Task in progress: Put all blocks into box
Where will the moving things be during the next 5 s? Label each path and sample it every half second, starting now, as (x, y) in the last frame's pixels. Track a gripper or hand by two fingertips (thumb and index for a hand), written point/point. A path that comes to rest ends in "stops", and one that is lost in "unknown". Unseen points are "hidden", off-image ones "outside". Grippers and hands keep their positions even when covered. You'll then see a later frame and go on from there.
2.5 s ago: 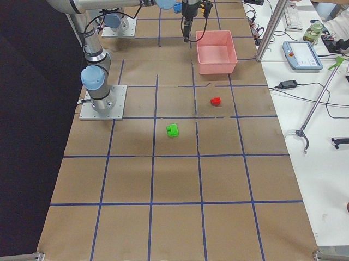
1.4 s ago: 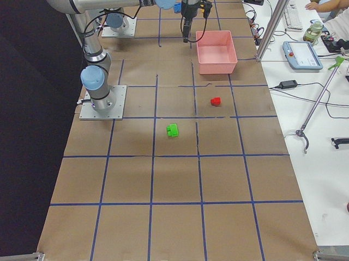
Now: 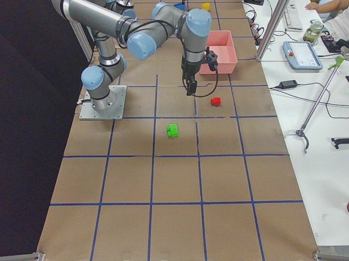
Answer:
green block: (172, 130) (172, 130) (172, 130) (172, 130) (172, 130) (172, 130) (174, 129) (179, 127) (188, 115) (203, 87) (208, 74)
blue block: (179, 8) (180, 7) (181, 7) (195, 16) (210, 25) (218, 38) (218, 48) (218, 48) (218, 48) hidden hidden
robot's left gripper: outside/(184, 3) (178, 4)/(181, 9) (180, 5)/(181, 8) (200, 5)/(200, 7) (217, 18)/(216, 20) (220, 33)/(218, 36) (222, 21)/(218, 29) (218, 2)/(218, 9) outside/(212, 4) outside/(210, 6) (204, 4)/(206, 10)
robot's right gripper: (186, 79)/(189, 94) (178, 101)/(181, 117) (176, 115)/(179, 129) (176, 119)/(179, 133) (176, 122)/(178, 135) (174, 124)/(176, 137) (173, 126)/(175, 136) (178, 125)/(179, 135) (192, 110)/(194, 120) (208, 79)/(210, 88) (217, 53)/(217, 60)

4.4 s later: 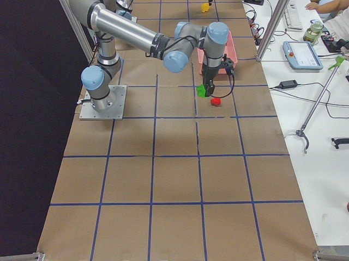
green block: (202, 91) (207, 77) (211, 63) (216, 49) (216, 54) (216, 61) hidden hidden hidden hidden hidden
red block: (215, 101) (215, 101) (215, 101) (215, 101) (215, 101) (215, 101) (215, 101) (216, 101) (217, 100) (219, 99) (219, 87)
yellow block: (205, 7) hidden hidden hidden hidden hidden hidden (211, 51) stops
robot's left gripper: outside/(211, 5) (205, 3)/(207, 9) (205, 6)/(206, 9) (209, 3)/(209, 5) (212, 7)/(213, 9) (215, 26)/(217, 28) (212, 43)/(214, 45) (213, 31)/(216, 37) (203, 8)/(205, 14) outside/(196, 1) outside
robot's right gripper: (205, 86)/(207, 96) (215, 58)/(215, 66) (219, 47)/(219, 53) (218, 47)/(218, 54) (224, 45)/(224, 55) (232, 60)/(234, 72) (228, 81)/(230, 93) (218, 95)/(220, 107) (215, 98)/(216, 107) (217, 99)/(218, 104) (225, 87)/(226, 91)

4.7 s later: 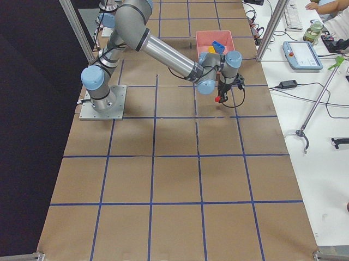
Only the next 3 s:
red block: (219, 99) (218, 77) (217, 55) (214, 51) (209, 58) stops
human hand: (310, 4)/(306, 7) (311, 7)/(307, 10) (312, 10)/(308, 14) (314, 13)/(310, 17) stops
robot's right gripper: (221, 96)/(222, 100) (227, 75)/(228, 80) (223, 50)/(223, 54) (215, 47)/(214, 51) (217, 43)/(216, 51) (220, 41)/(219, 51) (203, 44)/(202, 55)

